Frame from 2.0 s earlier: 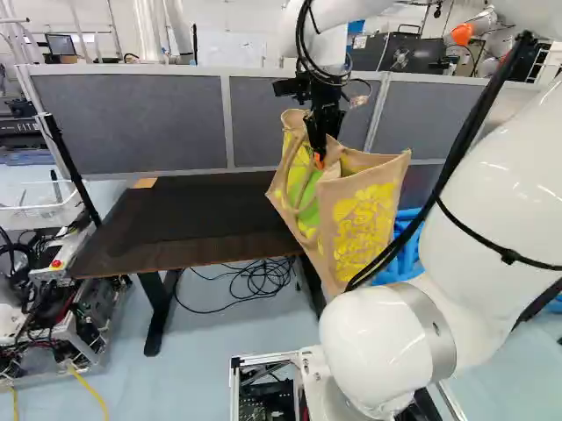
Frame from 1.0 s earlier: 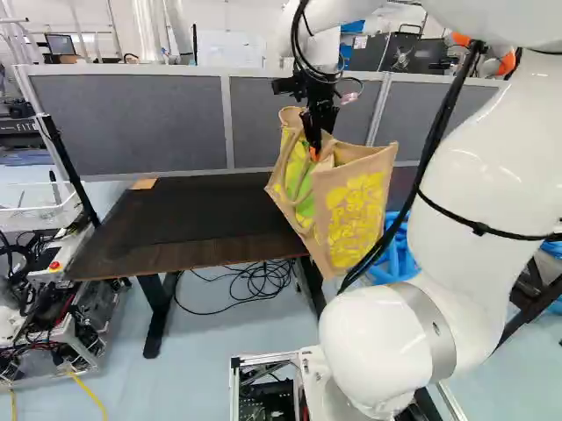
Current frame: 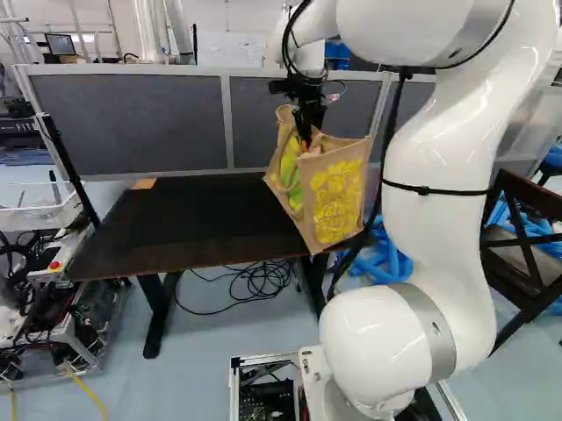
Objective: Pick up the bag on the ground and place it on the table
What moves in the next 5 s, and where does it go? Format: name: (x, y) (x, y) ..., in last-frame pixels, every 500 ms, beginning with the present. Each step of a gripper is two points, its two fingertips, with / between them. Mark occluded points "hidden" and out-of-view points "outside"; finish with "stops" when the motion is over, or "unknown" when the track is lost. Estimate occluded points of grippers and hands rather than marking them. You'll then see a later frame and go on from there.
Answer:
burlap tote bag with yellow and green print: (319, 181) (316, 185) (313, 189) (311, 194) stops
robot's right gripper: (308, 154)/(310, 154) (305, 159)/(306, 158) (302, 165)/(304, 164) (301, 172)/(302, 172) (301, 173)/(302, 173) (291, 173)/(312, 168) (287, 169)/(315, 161) (288, 161)/(317, 153) (290, 154)/(320, 146) (292, 147)/(323, 138) (294, 138)/(327, 130)

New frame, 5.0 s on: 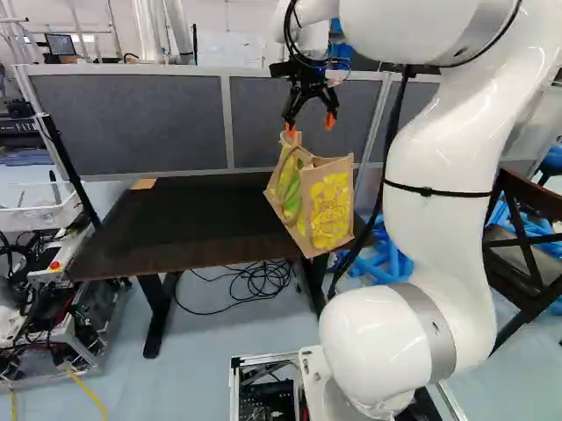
burlap tote bag with yellow and green print: (311, 196) (311, 196) (310, 194) (304, 181) (299, 171) (295, 164) stops
robot's right gripper: (294, 138)/(327, 130) (295, 134)/(329, 125) (295, 134)/(329, 125) (295, 134)/(329, 125) (295, 134)/(329, 125) (295, 134)/(329, 125) (295, 134)/(329, 125) (295, 134)/(329, 125) (294, 137)/(327, 128) (291, 142)/(325, 133) (289, 148)/(321, 140)

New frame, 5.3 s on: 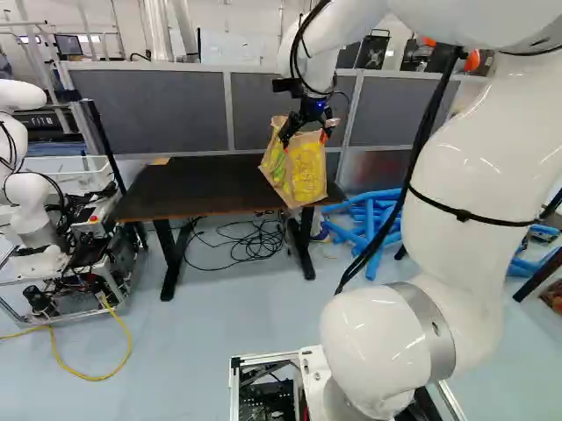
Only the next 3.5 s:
robot's right gripper: (287, 153)/(320, 144) (284, 161)/(317, 153) (283, 169)/(316, 163) (284, 176)/(318, 171) (286, 181)/(322, 178) (288, 185)/(325, 183) (290, 188)/(328, 186) (291, 189)/(329, 188)

